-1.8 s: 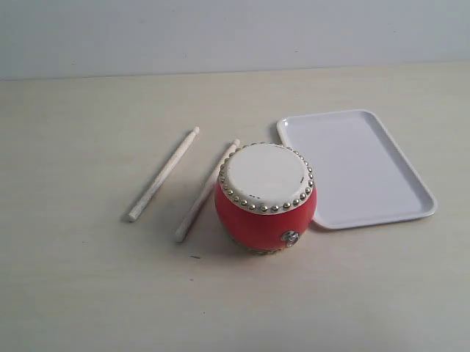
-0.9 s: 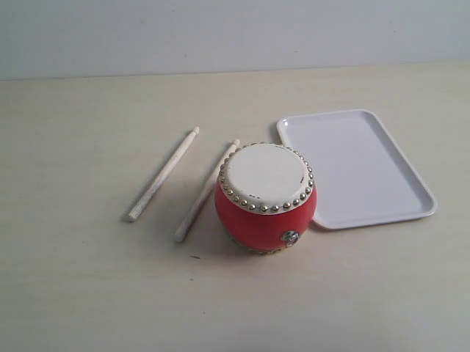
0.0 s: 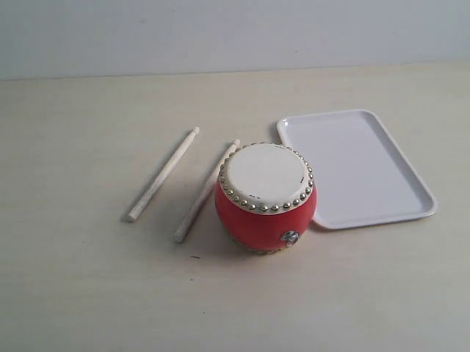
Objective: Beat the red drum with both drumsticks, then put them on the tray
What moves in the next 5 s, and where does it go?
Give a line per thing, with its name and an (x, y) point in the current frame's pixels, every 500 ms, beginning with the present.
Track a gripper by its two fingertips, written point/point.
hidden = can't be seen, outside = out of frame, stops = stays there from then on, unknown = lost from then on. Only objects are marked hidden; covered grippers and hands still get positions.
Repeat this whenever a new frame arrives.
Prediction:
robot's left gripper: outside outside outside outside outside (18, 171)/(19, 171) (136, 200)/(161, 211) (156, 196)/(189, 211) (163, 202)/(195, 217) (165, 212)/(196, 227) (166, 213)/(196, 227)

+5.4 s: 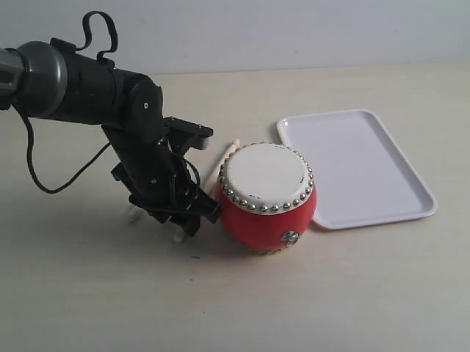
wooden drumstick: (208, 189) (208, 189) (205, 188) (201, 170) (187, 127) (173, 125) (174, 142) (193, 137) (212, 133) (230, 126) (247, 115)
robot's left gripper: (166, 218)/(194, 231) (164, 221)/(193, 235) (167, 225)/(184, 233) (164, 223)/(175, 227) (145, 162)/(157, 167) (125, 225)/(137, 230) (157, 254)/(167, 258) (197, 217)/(205, 212) (221, 227)/(229, 221) (227, 241)/(235, 236) (227, 241)/(237, 238)
robot's right gripper: outside outside outside outside outside (330, 161)/(330, 161) (207, 188)/(222, 196) (205, 190)/(220, 198) (206, 187)/(223, 193) (208, 183)/(227, 189) (214, 183)/(221, 187)

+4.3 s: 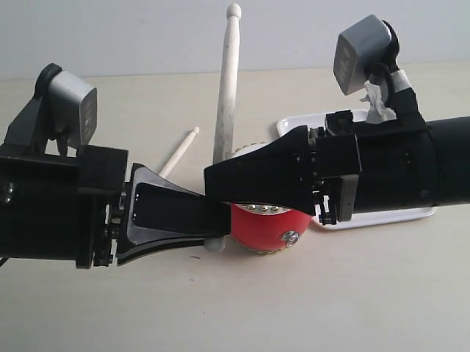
wooden drumstick: (224, 130) (240, 119) (256, 108) (313, 93) (372, 147) (372, 158) (371, 159) (371, 161) (396, 133) (422, 106) (385, 206)
wooden drumstick: (164, 174) (164, 174) (164, 174) (164, 174) (164, 174) (164, 174) (164, 174) (164, 174) (155, 160) (146, 145) (175, 169)
robot's left gripper: (219, 228)/(228, 222) (229, 245)/(239, 241) (214, 247)/(256, 233) (91, 221)/(138, 226) (83, 163)/(131, 181) (112, 186)/(154, 205) (121, 204)/(154, 221) (127, 196)/(161, 212) (135, 206)/(145, 211) (111, 178)/(122, 183) (116, 203)/(128, 212)
robot's right gripper: (207, 184)/(225, 191) (211, 184)/(225, 189) (214, 184)/(220, 187) (295, 122)/(303, 130) (353, 198)/(364, 202) (353, 199)/(364, 202) (352, 202)/(363, 205) (352, 202)/(363, 205) (352, 202)/(363, 205) (414, 151)/(428, 152) (395, 233)/(408, 228)

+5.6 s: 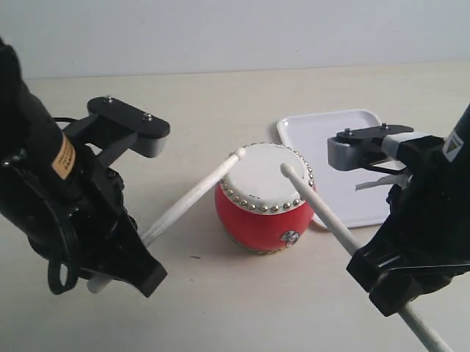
wooden drumstick: (363, 259) (342, 225) (350, 229) (324, 249) (347, 188) (319, 254) (347, 177) (290, 263) (362, 187) (329, 240) (325, 247)
wooden drumstick: (170, 217) (168, 198) (181, 213) (192, 193) (191, 265) (183, 192) (196, 260) (169, 191) (198, 255) (207, 231) (195, 193)
robot's left gripper: (113, 259)/(125, 269) (109, 246)/(122, 256) (124, 256)/(137, 266) (133, 251)/(146, 262) (140, 322)/(151, 332) (130, 269)/(143, 280) (147, 322)/(158, 332) (124, 275)/(138, 286) (162, 316)/(174, 325) (164, 309)/(176, 319) (147, 279)/(160, 290)
robot's right gripper: (379, 304)/(392, 297) (354, 269)/(367, 263) (359, 280)/(373, 275) (330, 291)/(343, 287) (340, 251)/(354, 248) (323, 311)/(335, 307) (335, 244)/(348, 240) (291, 323)/(303, 321) (351, 251)/(365, 247) (321, 295)/(334, 291) (315, 335)/(327, 331)

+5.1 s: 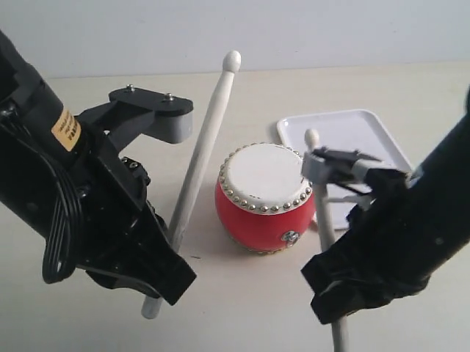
wooden drumstick: (327, 244) (413, 117) (389, 115) (379, 137) (374, 139) (373, 150) (372, 164) stops
wooden drumstick: (192, 186) (181, 154) (145, 121) (146, 135) (147, 137) (147, 135) (147, 131) (134, 119) (104, 122) (108, 144) (109, 143)
robot's left gripper: (149, 275)/(162, 286) (147, 254)/(160, 265) (124, 241)/(137, 252) (127, 256)/(141, 267) (128, 256)/(142, 267) (128, 256)/(142, 267) (128, 252)/(142, 263) (121, 251)/(135, 262) (110, 235)/(120, 241) (138, 256)/(141, 262) (146, 247)/(148, 253)
robot's right gripper: (320, 314)/(332, 310) (408, 188)/(422, 181) (389, 159)/(400, 157) (384, 180)/(394, 177) (377, 172)/(387, 170) (374, 178)/(385, 176) (372, 180)/(390, 177) (345, 121)/(365, 121) (267, 112)/(277, 120) (143, 124)/(165, 137) (108, 205)/(135, 197)

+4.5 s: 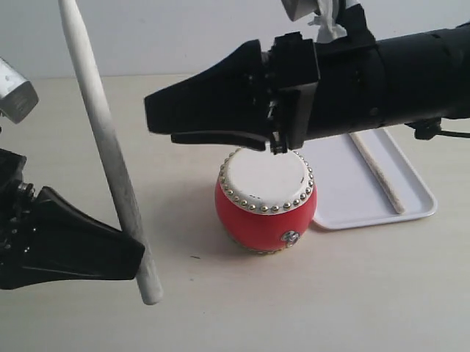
wooden drumstick: (108, 144) (109, 143) (110, 142) (109, 142) (106, 141) (138, 138) (232, 140) (325, 142) (347, 152) (344, 163) (341, 173)
robot's left gripper: (136, 256)/(139, 262) (146, 247)/(148, 253) (146, 249)/(148, 254) (146, 249)/(148, 255) (144, 258)/(145, 265) (143, 244)/(152, 256) (112, 238)/(140, 246) (42, 267)/(43, 267) outside outside outside
robot's right gripper: (148, 118)/(170, 133) (108, 204)/(136, 197) (97, 175)/(127, 178) (82, 170)/(118, 173) (59, 201)/(89, 193) (86, 182)/(97, 181) (230, 121)/(240, 124) (332, 153)/(342, 153) (339, 169)/(348, 168) (338, 185)/(347, 184) (338, 188)/(347, 187)

